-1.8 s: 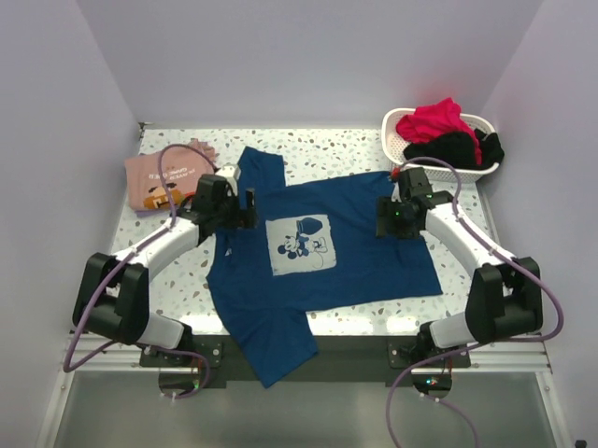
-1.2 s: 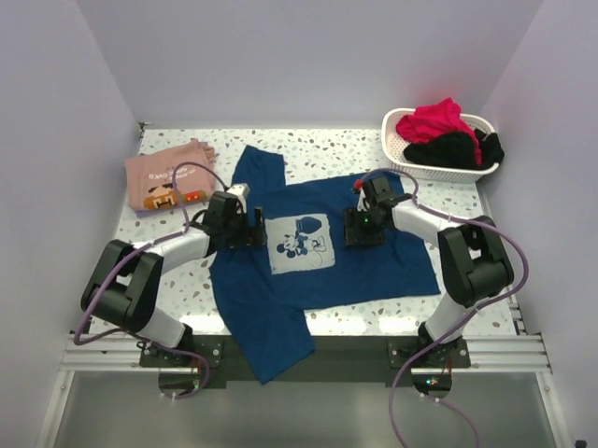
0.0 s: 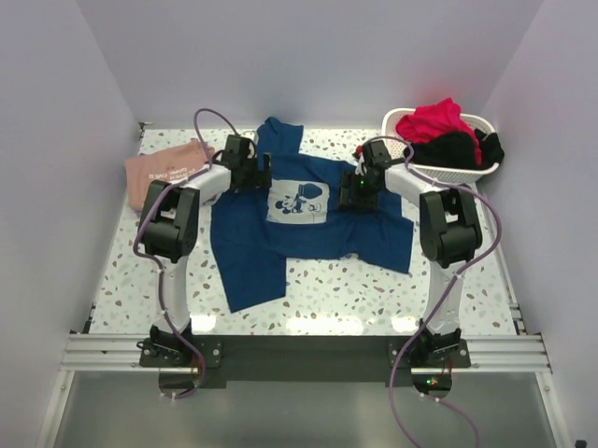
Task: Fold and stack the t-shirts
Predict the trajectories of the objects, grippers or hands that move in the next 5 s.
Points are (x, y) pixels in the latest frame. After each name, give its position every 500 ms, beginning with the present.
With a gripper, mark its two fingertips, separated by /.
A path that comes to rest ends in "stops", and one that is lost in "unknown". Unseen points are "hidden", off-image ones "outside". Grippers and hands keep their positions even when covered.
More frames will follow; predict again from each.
robot's left gripper: (244, 184)/(271, 183) (234, 181)/(262, 181) (235, 227)/(264, 229) (240, 221)/(267, 223) (240, 212)/(267, 214) (207, 242)/(237, 238) (207, 272)/(237, 262) (208, 282)/(236, 274) (216, 283)/(228, 280) (226, 281)/(226, 281) (231, 276)/(231, 276)
robot's right gripper: (338, 209)/(355, 212) (338, 204)/(357, 207) (348, 232)/(368, 233) (357, 234)/(377, 235) (359, 226)/(379, 228) (361, 230)/(381, 232) (363, 228)/(384, 230) (364, 233)/(386, 235) (367, 236)/(388, 239) (393, 239)/(415, 248) (395, 253)/(416, 263)

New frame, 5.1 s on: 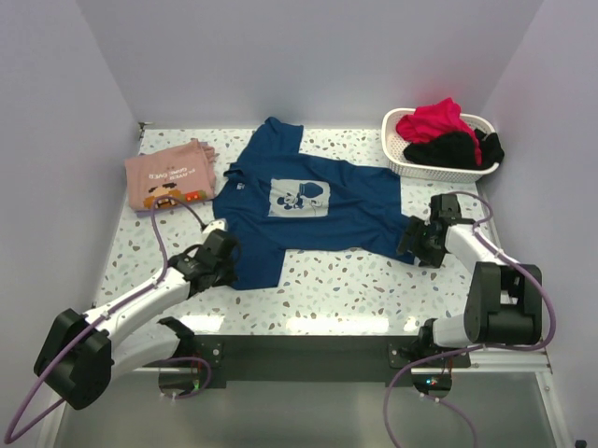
robot's left gripper: (231, 276)/(231, 276) (235, 267)/(235, 267) (239, 253)/(239, 253) (244, 249)/(244, 249) (237, 257)/(237, 257) (231, 255)/(231, 255) (245, 231)/(245, 231) (249, 199)/(249, 199) (239, 186)/(239, 186) (233, 173)/(233, 173) (226, 172)/(226, 172)
robot's right gripper: (398, 254)/(418, 263) (409, 261)/(410, 262) (415, 254)/(415, 254) (407, 262)/(407, 262) (405, 270)/(405, 270) (407, 272)/(407, 272) (400, 248)/(400, 248) (405, 235)/(405, 235) (404, 213)/(404, 213) (404, 206)/(404, 206) (407, 209)/(407, 209)

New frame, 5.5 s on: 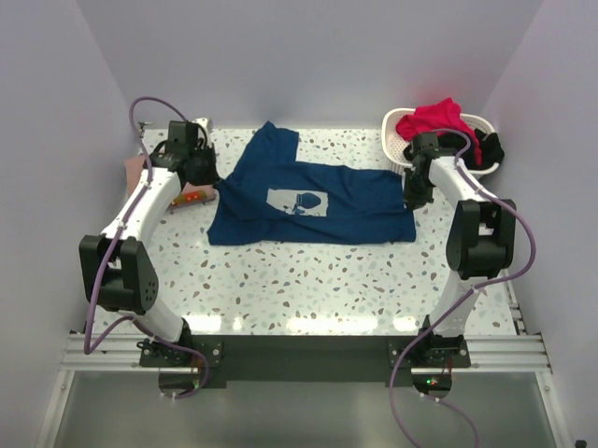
navy blue t-shirt with cartoon print: (305, 193) (305, 193) (305, 192) (305, 191) (305, 190) (305, 190) (305, 190) (305, 190) (305, 191) (303, 196) (299, 209)
robot's left gripper: (219, 179)/(219, 179) (212, 181)/(212, 181) (219, 173)/(219, 173) (212, 156)/(239, 152) (197, 217)/(223, 211) (201, 229)/(222, 223) (206, 231)/(226, 225) (217, 229)/(218, 229) (208, 220)/(208, 220) (202, 234)/(203, 234) (177, 234)/(199, 223)
robot's right gripper: (410, 209)/(410, 209) (411, 204)/(411, 204) (408, 202)/(408, 202) (393, 200)/(415, 204) (401, 221)/(421, 229) (401, 222)/(419, 232) (401, 223)/(415, 232) (405, 227)/(411, 231) (418, 221)/(418, 221) (424, 233)/(424, 233) (418, 230)/(434, 237)

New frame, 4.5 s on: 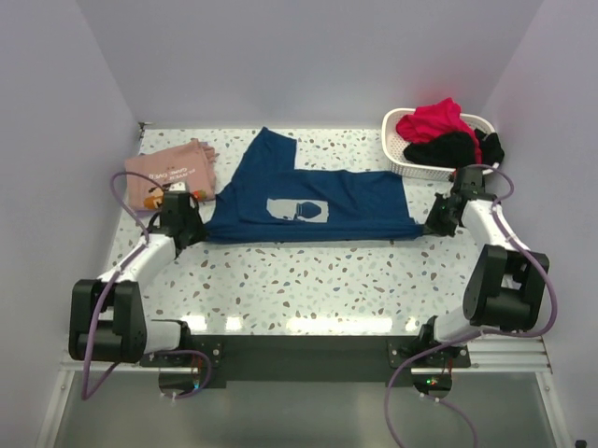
navy blue t-shirt with cartoon print: (304, 195) (299, 209) stops
robot's left gripper: (203, 233)/(203, 233) (177, 234)/(198, 224) (197, 234)/(224, 223) (204, 250)/(231, 239) (203, 251)/(231, 241) (203, 252)/(230, 241) (203, 252)/(230, 241) (203, 252)/(230, 241) (203, 252)/(230, 241) (203, 251)/(230, 240) (207, 229)/(234, 218)
robot's right gripper: (424, 232)/(424, 232) (418, 231)/(435, 237) (395, 235)/(406, 238) (395, 230)/(404, 232) (400, 230)/(402, 230) (405, 226)/(408, 226) (400, 228)/(405, 229) (401, 228)/(401, 228) (406, 224)/(406, 224) (405, 218)/(407, 218) (400, 215)/(413, 218)

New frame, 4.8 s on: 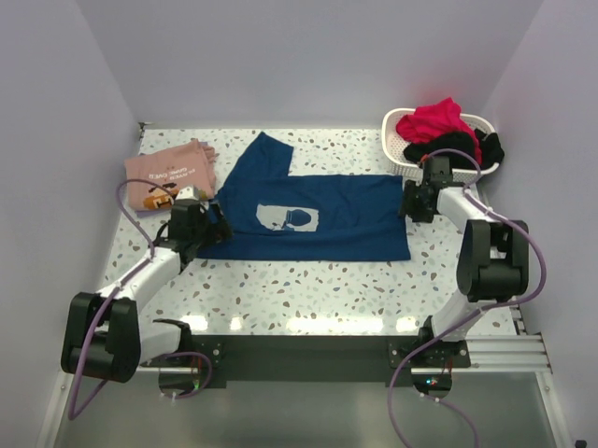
navy blue t-shirt with cartoon print: (299, 209) (299, 209) (299, 209) (299, 209) (299, 209) (299, 209) (299, 209) (299, 211) (300, 219) (302, 234) (303, 240)
robot's left gripper: (203, 239)/(230, 228) (220, 232)/(241, 225) (227, 228)/(239, 224) (236, 222)/(236, 222) (258, 203)/(258, 203) (272, 197)/(272, 197) (258, 189)/(286, 189) (242, 221)/(271, 220) (241, 229)/(268, 226) (246, 250)/(274, 248) (250, 233)/(280, 232)
robot's right gripper: (399, 216)/(412, 219) (399, 214)/(413, 218) (398, 217)/(412, 220) (397, 217)/(411, 220) (397, 217)/(411, 220) (396, 219)/(410, 223) (388, 221)/(402, 223) (362, 218)/(375, 219) (363, 226)/(376, 228) (375, 253)/(390, 254) (374, 222)/(389, 224)

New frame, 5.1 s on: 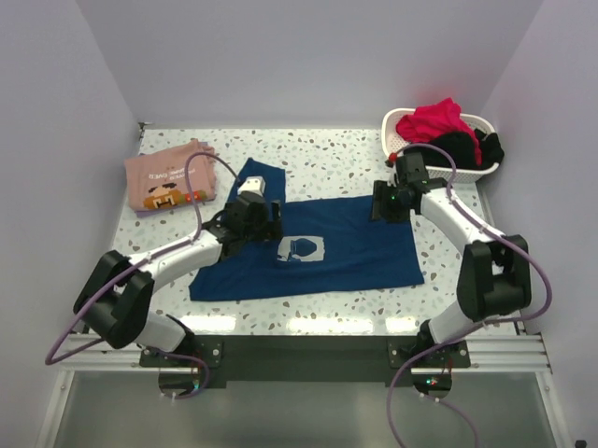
navy blue t-shirt with cartoon print: (303, 241) (303, 241) (305, 247) (307, 261) stops
robot's left gripper: (250, 229)/(280, 228) (253, 232)/(282, 232) (252, 239)/(280, 240) (252, 252)/(279, 253) (242, 187)/(272, 185) (244, 176)/(275, 177) (245, 179)/(275, 180) (245, 180)/(275, 181) (244, 180)/(274, 181) (242, 184)/(272, 185) (242, 186)/(272, 187)
robot's right gripper: (371, 220)/(386, 221) (365, 229)/(379, 231) (372, 243)/(387, 245) (380, 259)/(396, 261) (393, 208)/(414, 213) (406, 209)/(424, 216) (407, 210)/(419, 214) (405, 214)/(415, 217) (407, 216)/(408, 216) (412, 209)/(412, 209) (410, 219)/(412, 220)

